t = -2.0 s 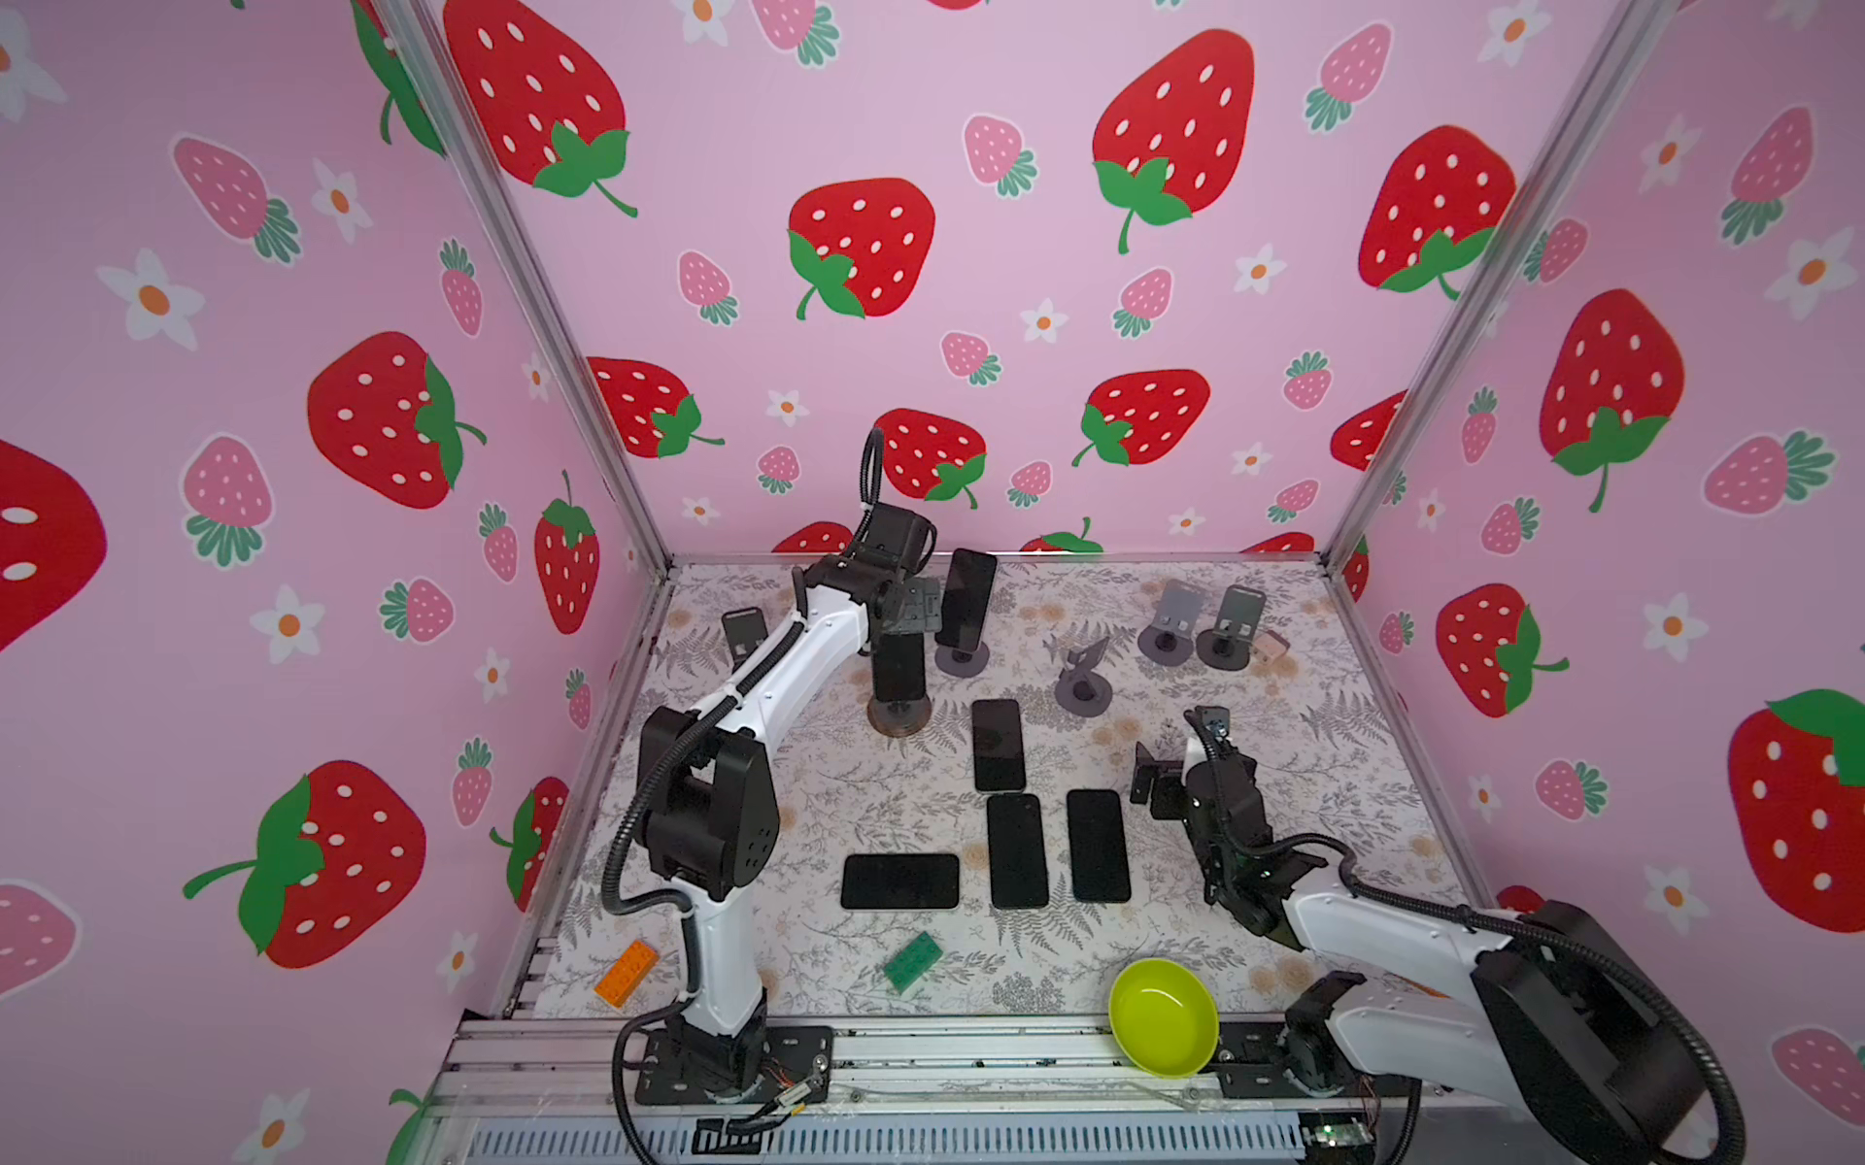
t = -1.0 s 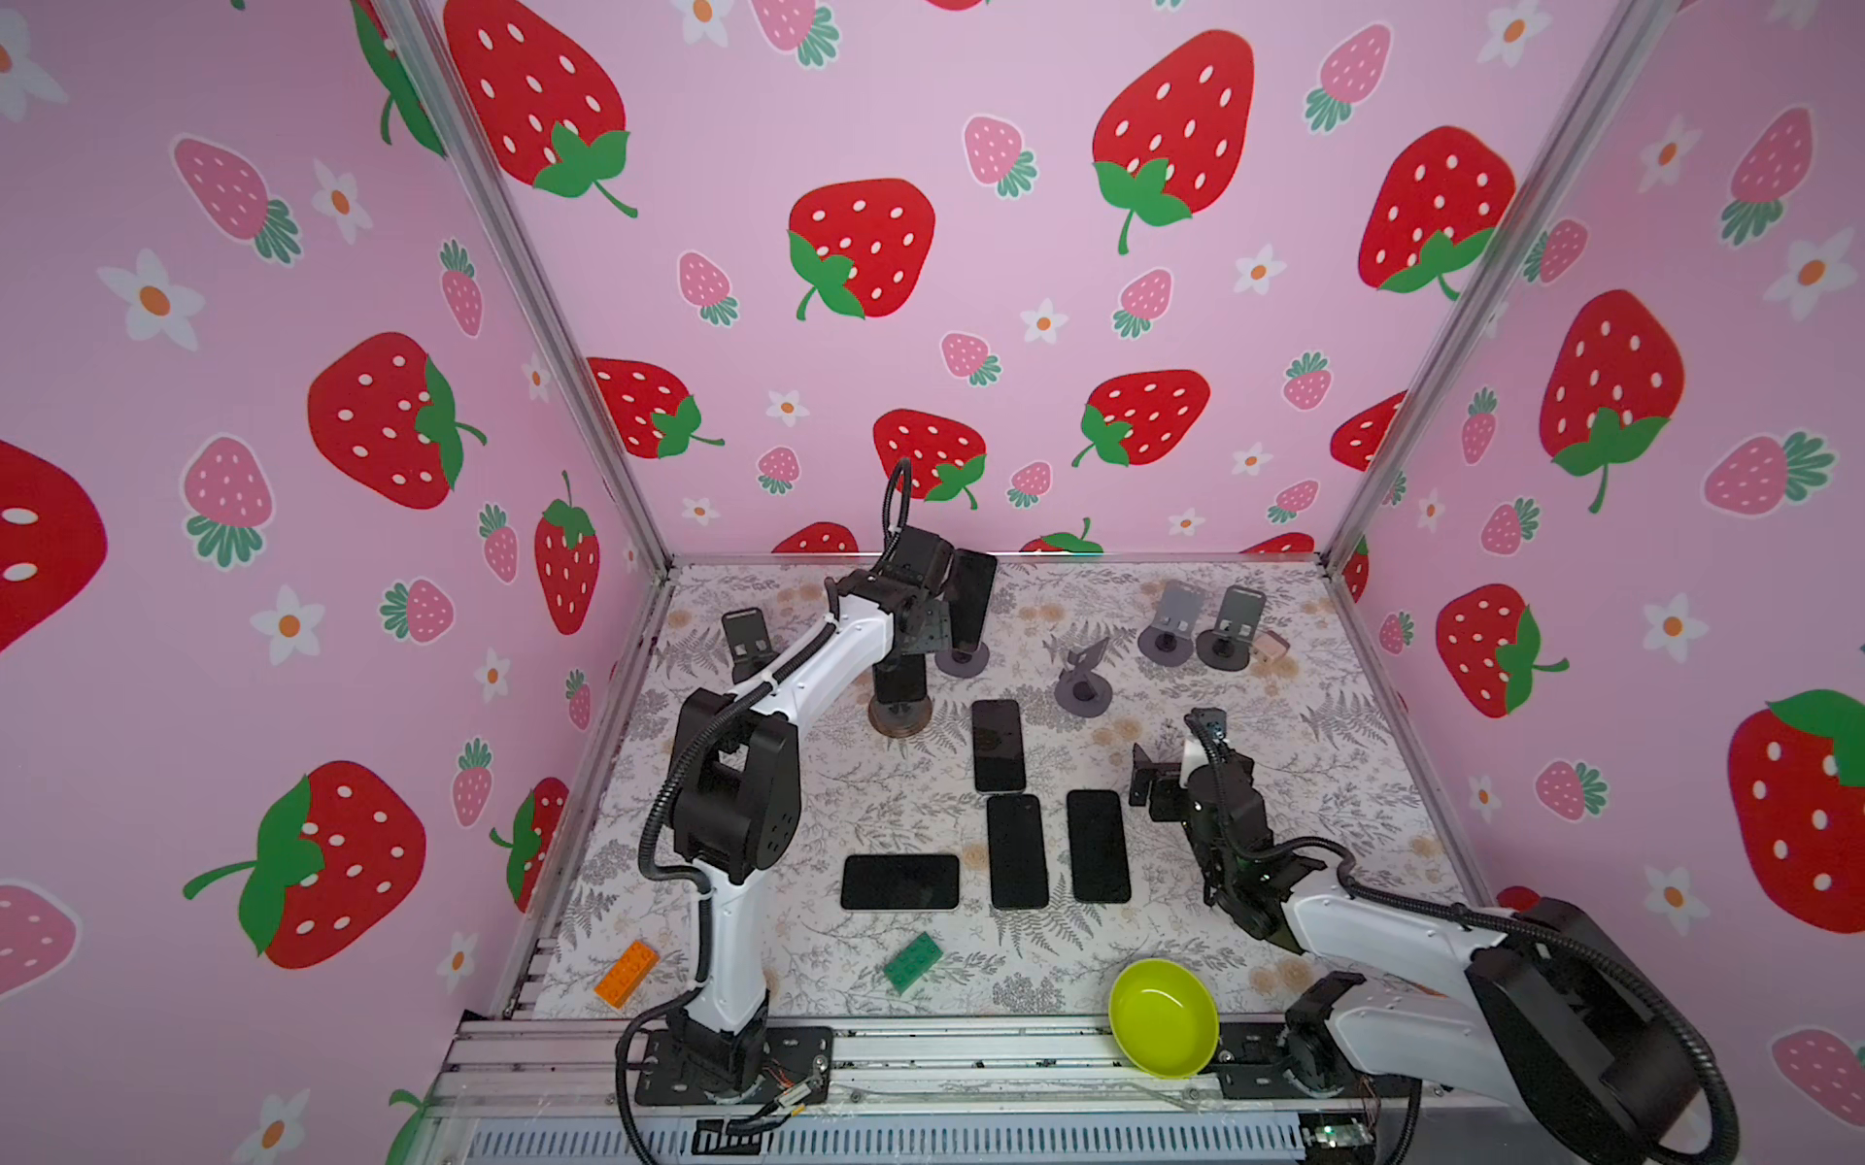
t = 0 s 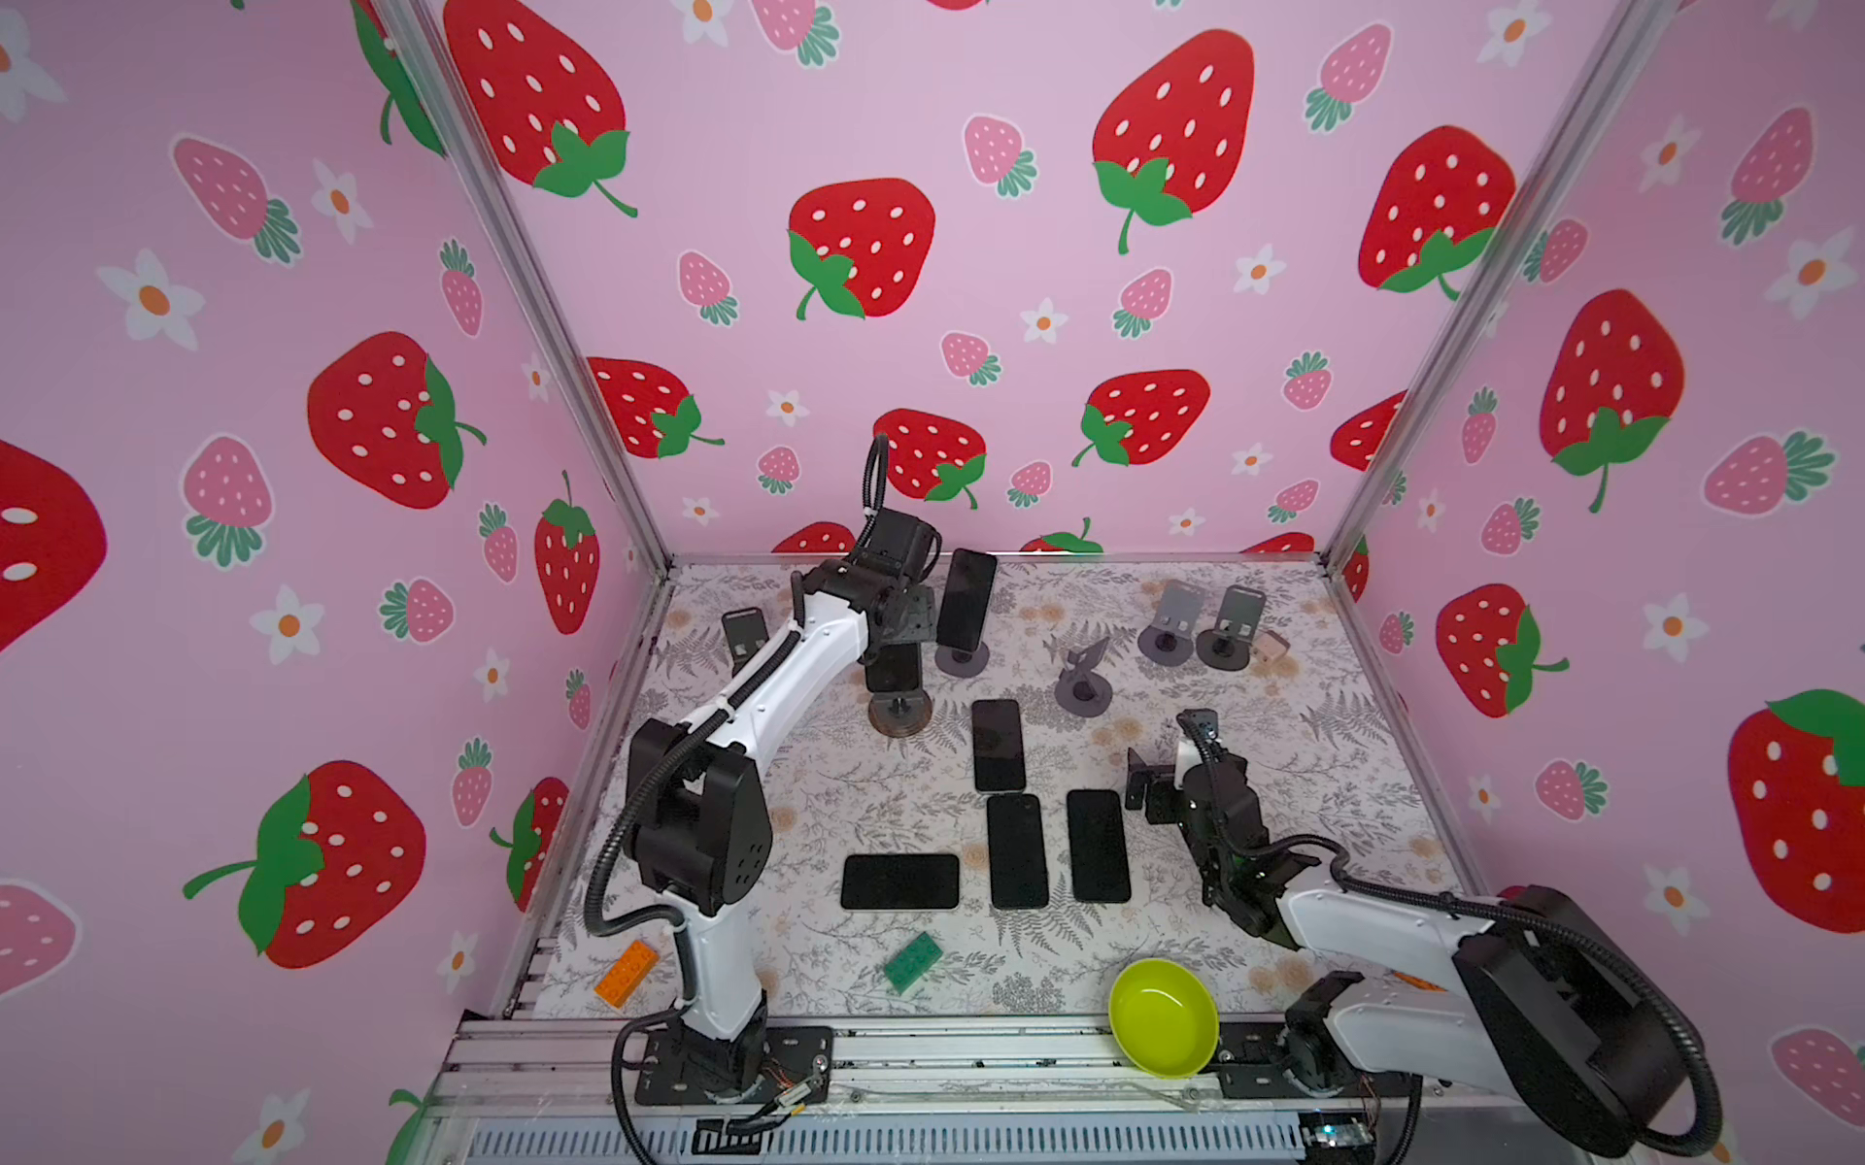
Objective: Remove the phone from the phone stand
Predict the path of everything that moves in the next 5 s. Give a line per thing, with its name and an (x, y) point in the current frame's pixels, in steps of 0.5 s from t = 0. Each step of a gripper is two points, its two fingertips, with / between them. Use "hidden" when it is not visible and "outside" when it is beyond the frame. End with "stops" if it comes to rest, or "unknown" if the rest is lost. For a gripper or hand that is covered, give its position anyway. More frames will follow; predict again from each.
black phone: (892, 647) (902, 662) (928, 731) (922, 772) (910, 794) (905, 802) (909, 806) stops
left gripper: (868, 626)/(924, 626) (875, 640)/(931, 644) (913, 704)/(961, 724) (919, 744)/(957, 776) (917, 763)/(945, 800) (912, 770)/(939, 808) (914, 774)/(944, 812) (918, 778)/(947, 815) stops

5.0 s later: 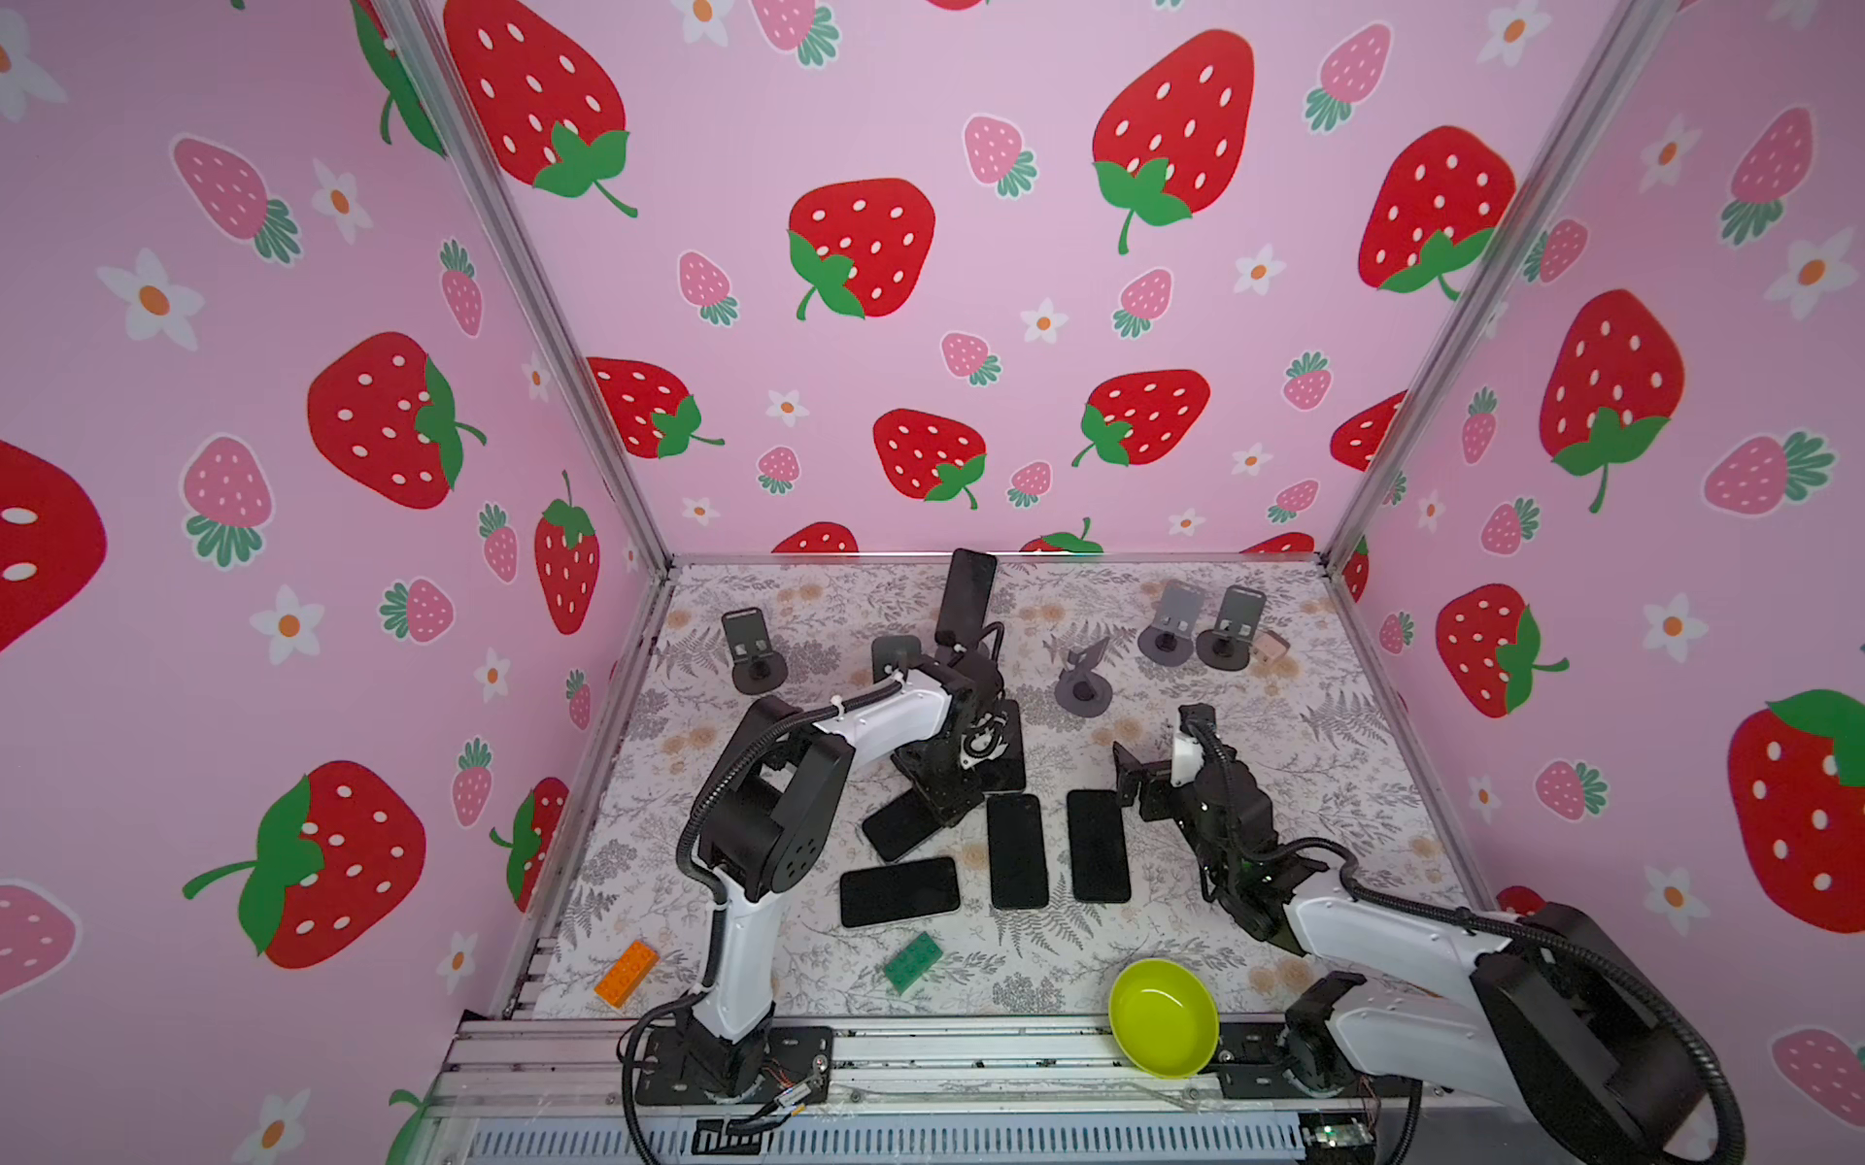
left gripper: (912, 772)/(956, 821) (906, 734)/(954, 781) (920, 669)/(974, 703) (941, 596)/(1006, 611) (944, 588)/(1011, 596) (938, 582)/(1008, 588) (938, 582)/(1008, 588) (937, 588)/(1007, 594) (936, 589)/(1001, 595) stops

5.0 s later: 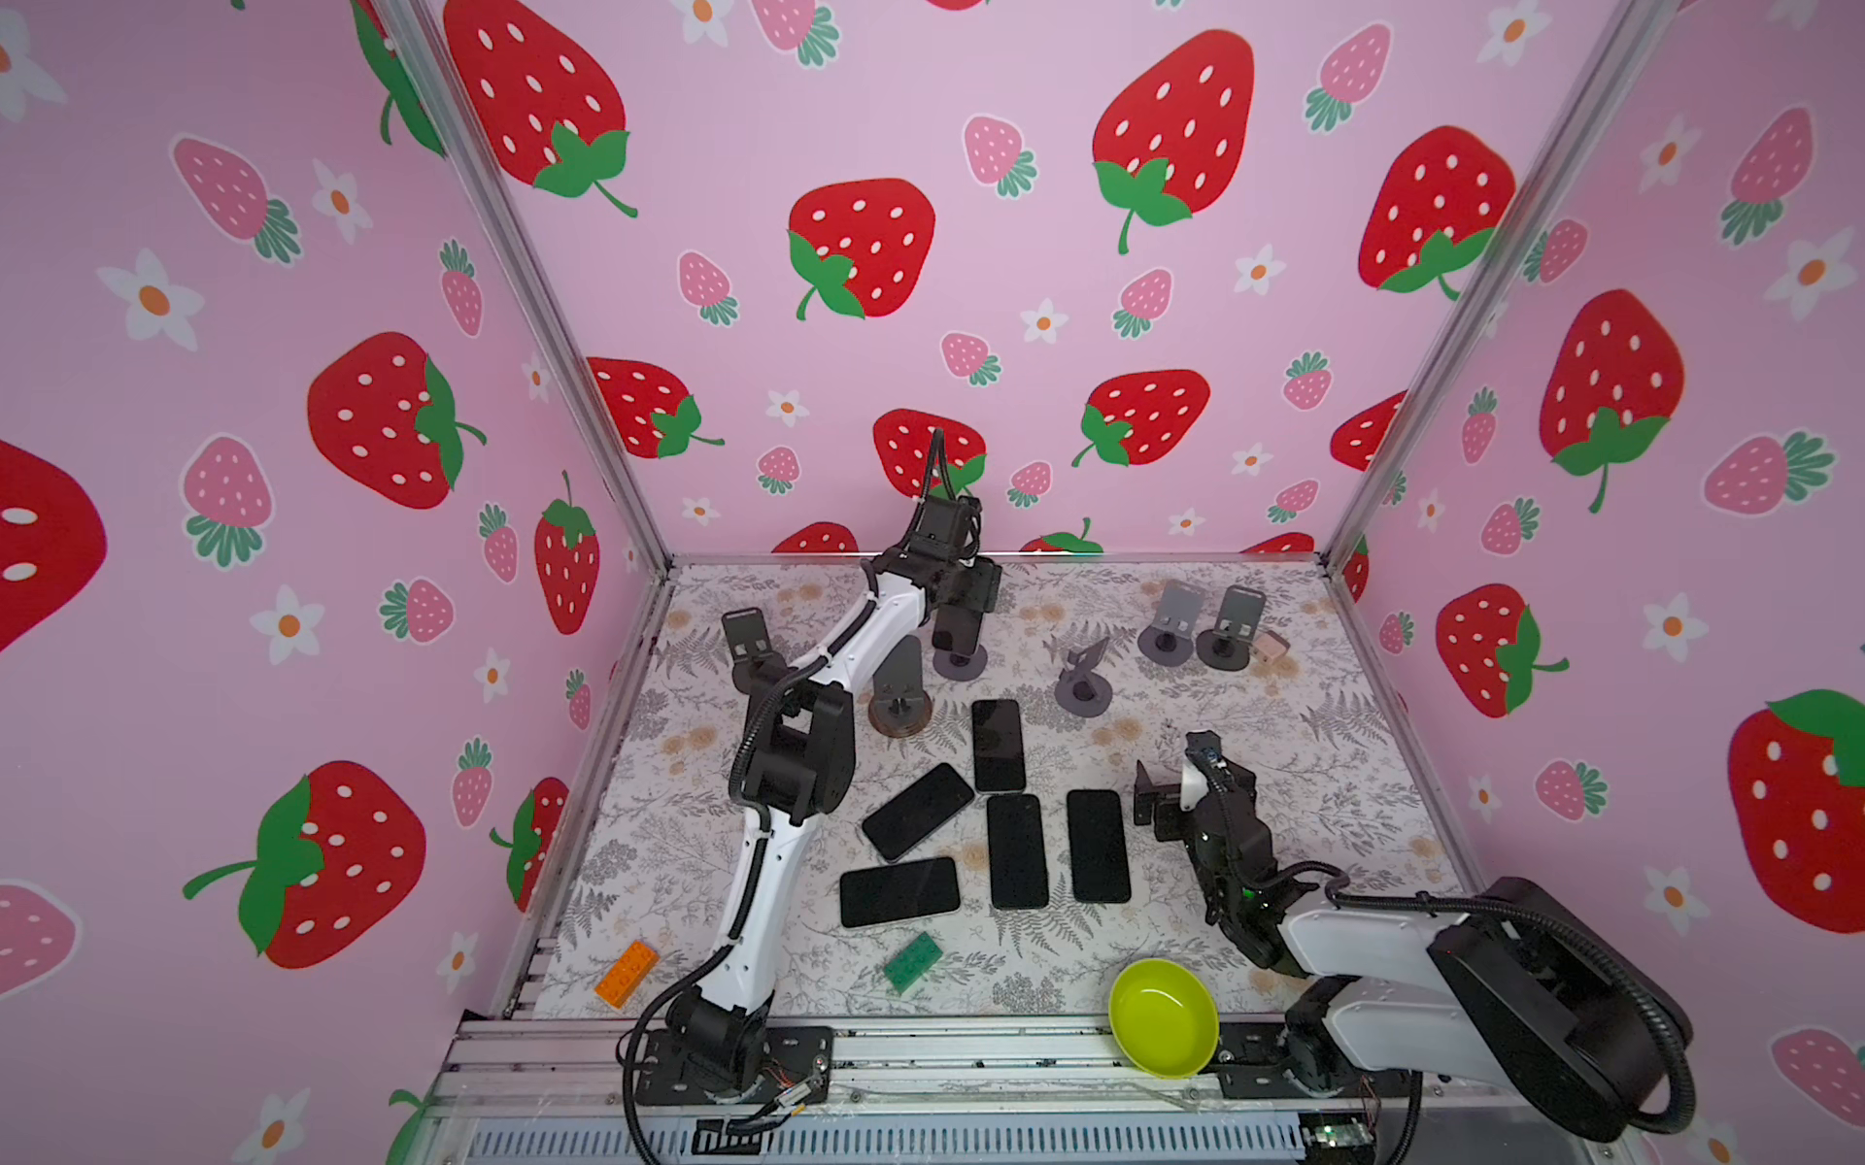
dark glossy phone: (962, 600) (962, 577) (979, 588) (1044, 646) (1082, 717) (1092, 744) (1090, 751) stops
left gripper: (938, 591)/(991, 597) (938, 562)/(991, 571) (956, 571)/(1008, 580) (1029, 619)/(1075, 642) (1084, 688)/(1117, 722) (1098, 715)/(1122, 755) (1099, 725)/(1116, 765) (1097, 730)/(1111, 774) (1105, 736)/(1114, 782) (1107, 725)/(1117, 779) (1107, 706)/(1121, 759)
right gripper: (1137, 763)/(1198, 757) (1139, 763)/(1201, 757) (1145, 760)/(1206, 757) (1175, 746)/(1232, 753) (1228, 753)/(1284, 778) stops

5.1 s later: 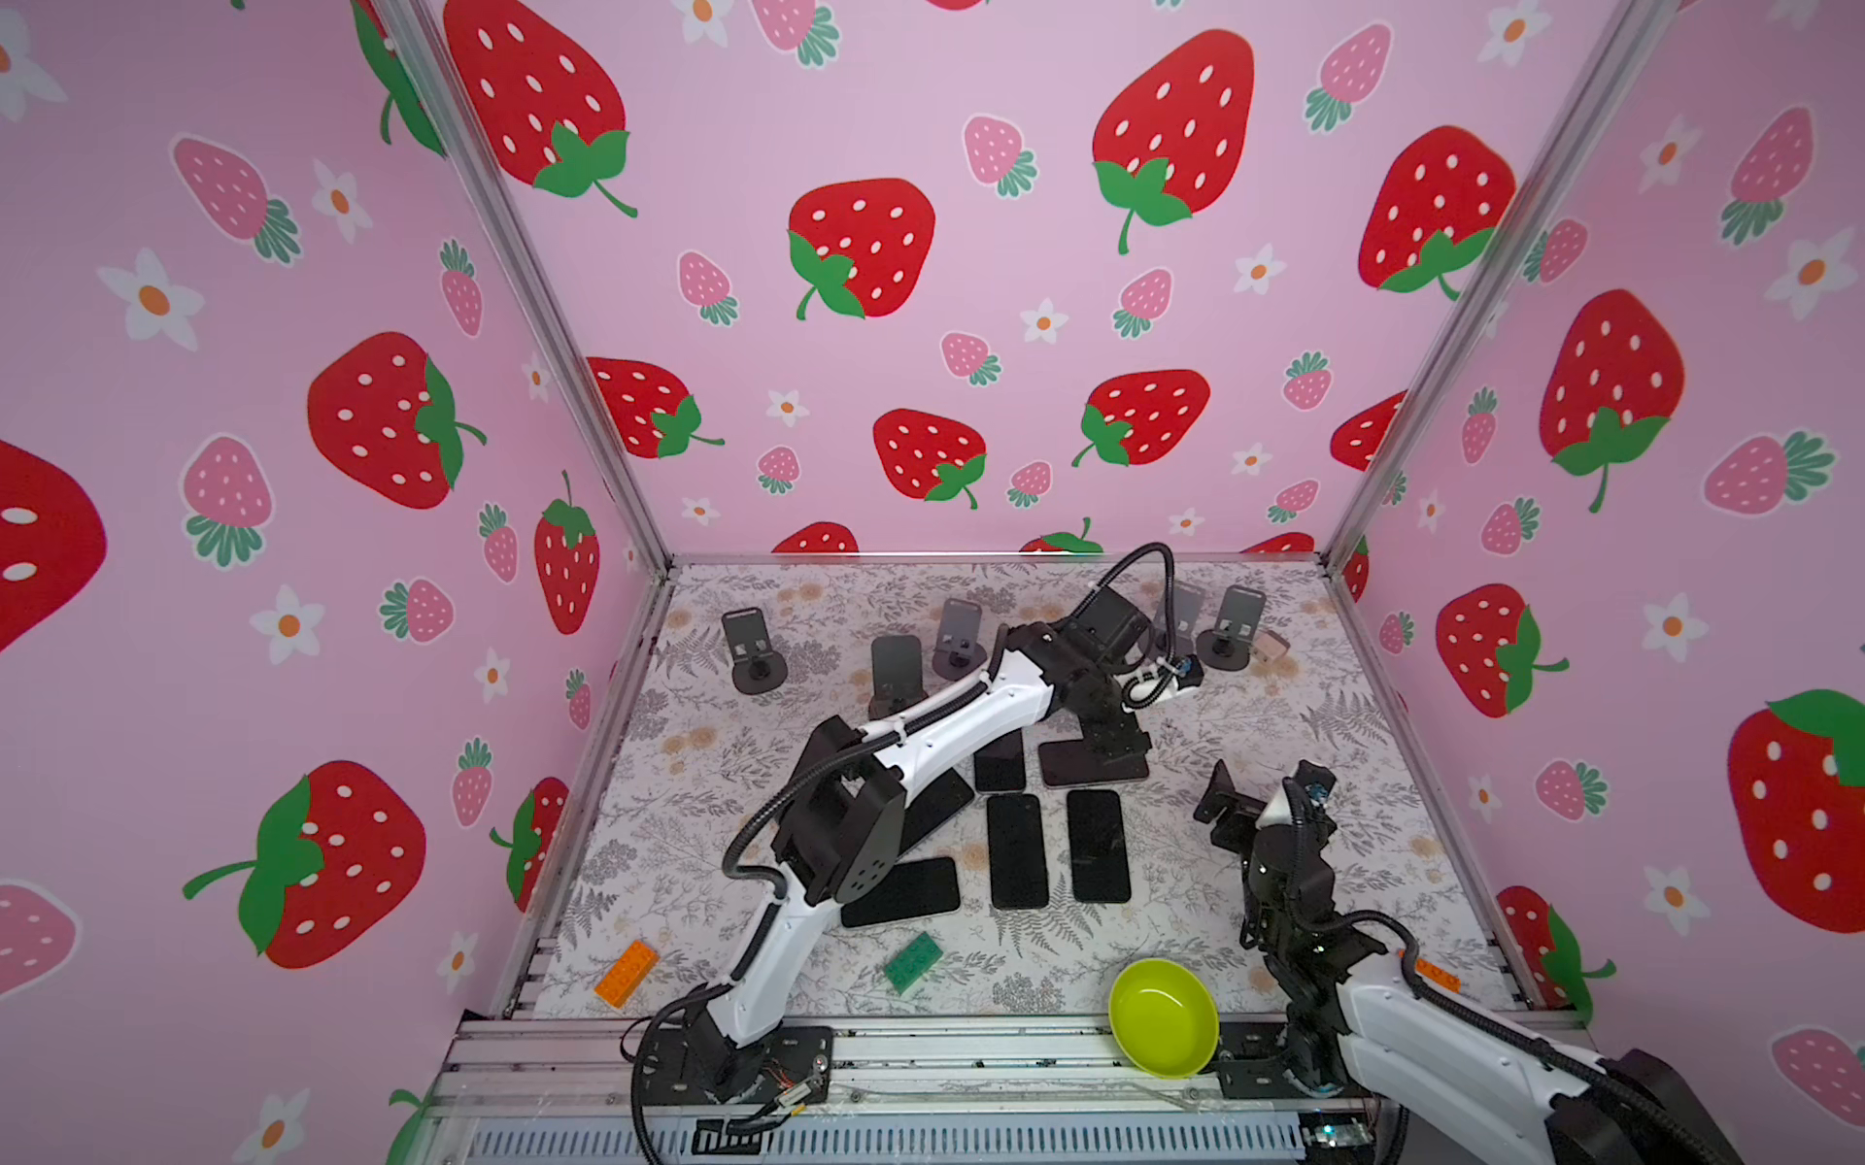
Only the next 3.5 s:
left gripper: (1107, 702)/(1122, 754) (1003, 680)/(1010, 735) (870, 701)/(881, 740) (760, 737)/(823, 740) (760, 728)/(823, 729) stops
right gripper: (1218, 760)/(1279, 781) (1228, 697)/(1289, 722) (1278, 708)/(1334, 740) (1257, 731)/(1314, 740) (1248, 716)/(1306, 720) (1244, 695)/(1303, 701) stops

